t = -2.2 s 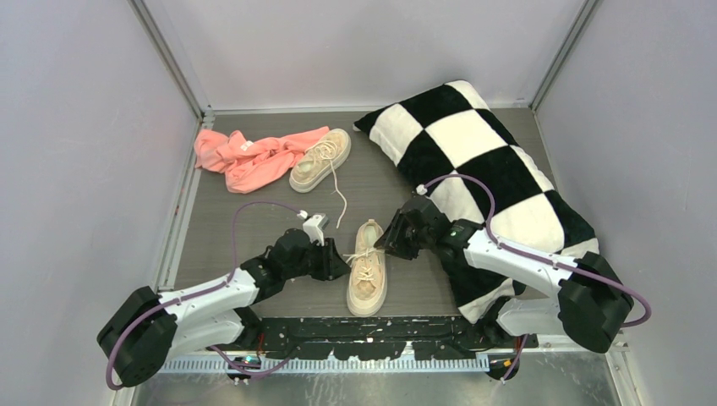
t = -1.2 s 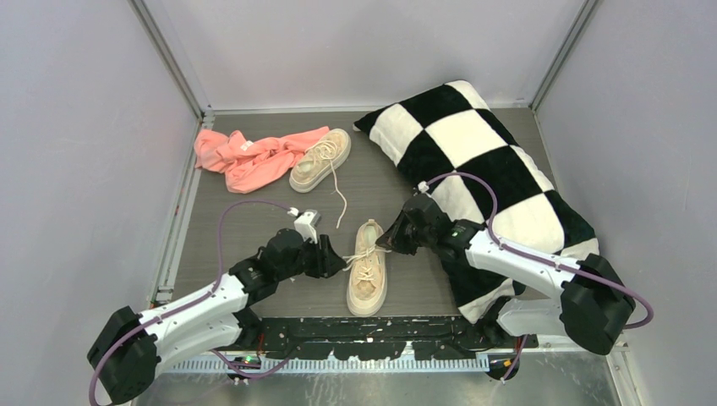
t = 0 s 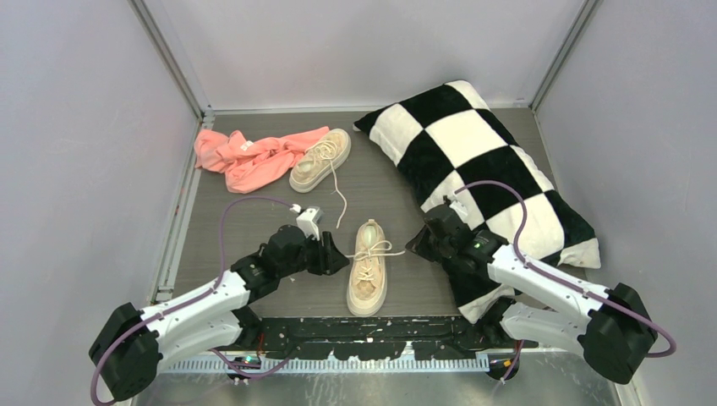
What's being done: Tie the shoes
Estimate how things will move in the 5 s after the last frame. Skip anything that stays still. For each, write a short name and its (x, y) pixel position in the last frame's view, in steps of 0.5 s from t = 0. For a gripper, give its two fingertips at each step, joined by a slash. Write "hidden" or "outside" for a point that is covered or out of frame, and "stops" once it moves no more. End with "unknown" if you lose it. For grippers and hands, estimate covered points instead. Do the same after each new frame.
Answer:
robot's left gripper: (339, 258)/(349, 260) (347, 255)/(356, 257) (354, 254)/(362, 256) (362, 251)/(367, 251) stops
robot's right gripper: (408, 247)/(409, 247) (413, 249)/(413, 249) (413, 250)/(413, 250) (413, 250)/(413, 250) (412, 250)/(413, 250) (412, 250)/(413, 250) (395, 241)/(410, 246) (380, 244)/(390, 249) (380, 244)/(390, 250) (385, 246)/(394, 254) (381, 247)/(384, 250)

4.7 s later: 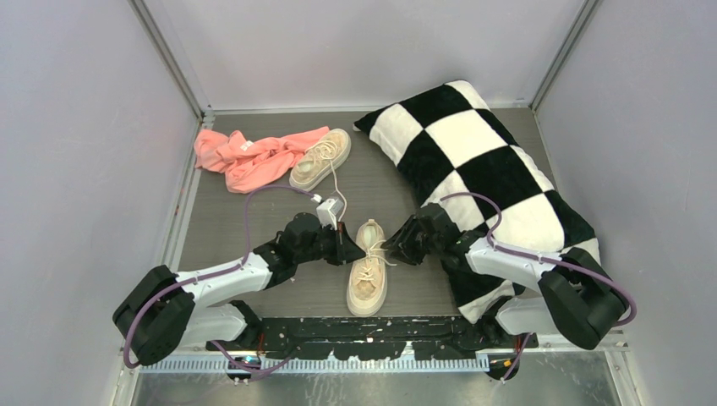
robot's left gripper: (364, 253)/(365, 253) (362, 254)/(363, 254) (354, 254)/(355, 254) (348, 262)/(349, 262) (345, 252)/(346, 252) (344, 254)/(345, 254) (341, 258)/(342, 258) (338, 253)/(339, 253) (334, 255)/(340, 255) (310, 229)/(328, 228) (303, 235)/(321, 233)
robot's right gripper: (382, 246)/(390, 254) (385, 247)/(385, 247) (397, 243)/(397, 243) (400, 247)/(400, 247) (401, 238)/(401, 238) (406, 242)/(406, 242) (407, 245)/(407, 245) (406, 244)/(406, 244) (403, 242)/(409, 246) (393, 239)/(414, 250) (374, 230)/(399, 236)

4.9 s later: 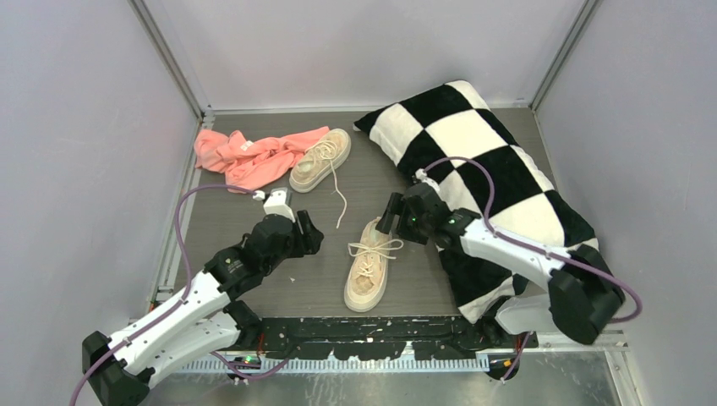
beige lace-up sneaker: (369, 266) (367, 253) (361, 199) (364, 185) (364, 183) (364, 183) (364, 183) (364, 183) (364, 183) (359, 166) (358, 158)
beige lace-up sneaker: (320, 160) (320, 160) (320, 160) (320, 160) (320, 160) (320, 162) (316, 173) (319, 217) (326, 246) (328, 253) (328, 253)
robot's left gripper: (303, 235)/(322, 233) (301, 236)/(319, 234) (274, 230)/(294, 225) (269, 221)/(288, 213) (294, 173)/(312, 163) (299, 176)/(300, 175) (294, 177)/(295, 176) (300, 240)/(301, 239) (310, 271)/(332, 263) (275, 235)/(301, 220) (286, 258)/(308, 248)
robot's right gripper: (378, 228)/(402, 235) (386, 239)/(387, 239) (374, 166)/(376, 165) (365, 163)/(388, 158) (363, 153)/(390, 154) (368, 187)/(393, 190) (373, 196)/(399, 200) (375, 202)/(400, 207) (378, 216)/(400, 220) (370, 215)/(378, 215) (372, 194)/(386, 196)

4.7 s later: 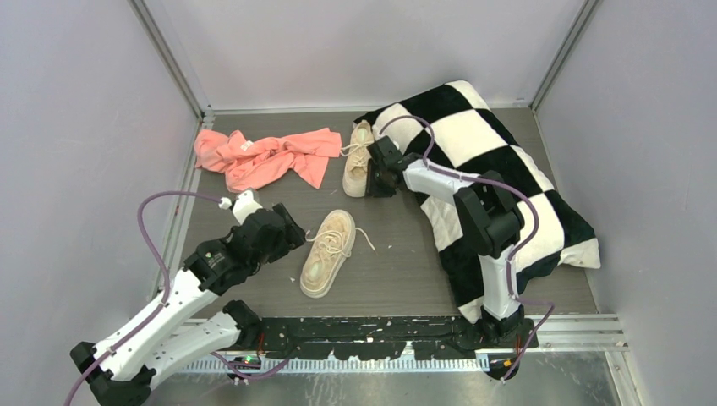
robot's left gripper: (278, 245)/(303, 231) (286, 254)/(307, 242) (295, 249)/(312, 236) (290, 254)/(307, 240) (295, 256)/(312, 245) (308, 245)/(323, 238) (319, 229)/(320, 229) (312, 207)/(316, 206) (322, 244)/(330, 243) (329, 250)/(335, 249) (326, 243)/(331, 243)
robot's right gripper: (368, 194)/(376, 195) (370, 219)/(386, 219) (366, 257)/(385, 250) (388, 241)/(388, 241) (435, 203)/(435, 203) (442, 183)/(442, 183) (432, 189)/(432, 189) (399, 203)/(410, 205) (340, 247)/(355, 249) (339, 244)/(350, 247) (347, 246)/(348, 246)

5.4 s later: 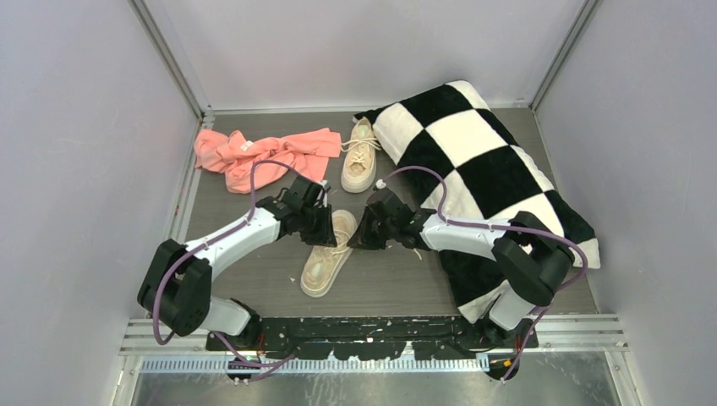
robot's left gripper: (332, 244)/(336, 244) (329, 236)/(330, 236) (326, 240)/(328, 240) (318, 241)/(331, 241) (326, 247)/(336, 247) (331, 237)/(335, 237) (325, 235)/(326, 235) (313, 237)/(314, 237) stops
robot's right gripper: (350, 244)/(350, 244) (356, 242)/(356, 242) (357, 241)/(357, 241) (338, 225)/(338, 225) (331, 225)/(331, 226) (331, 226)/(331, 226) (356, 215)/(369, 222) (376, 236)/(387, 248) (361, 233)/(369, 248) (364, 243)/(365, 245) (356, 230)/(359, 243)

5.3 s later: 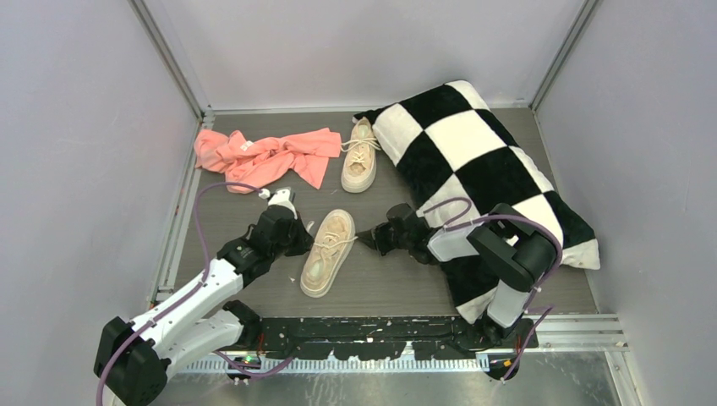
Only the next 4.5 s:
beige lace-up sneaker: (328, 253) (328, 253) (338, 253) (346, 254) stops
robot's left gripper: (310, 238)/(311, 238) (301, 240)/(302, 240) (304, 258)/(305, 257) (333, 267)/(334, 267) (294, 247)/(310, 240) (295, 254)/(308, 247) (305, 242)/(318, 237) (304, 229)/(305, 229) (297, 222)/(298, 222) (297, 223)/(298, 223)
robot's right gripper: (358, 236)/(358, 236) (373, 251)/(373, 252) (384, 251)/(384, 252) (395, 251)/(395, 251) (406, 240)/(416, 250) (404, 235)/(415, 243) (417, 238)/(432, 247) (435, 242)/(449, 256) (427, 245)/(436, 259) (425, 245)/(430, 252)

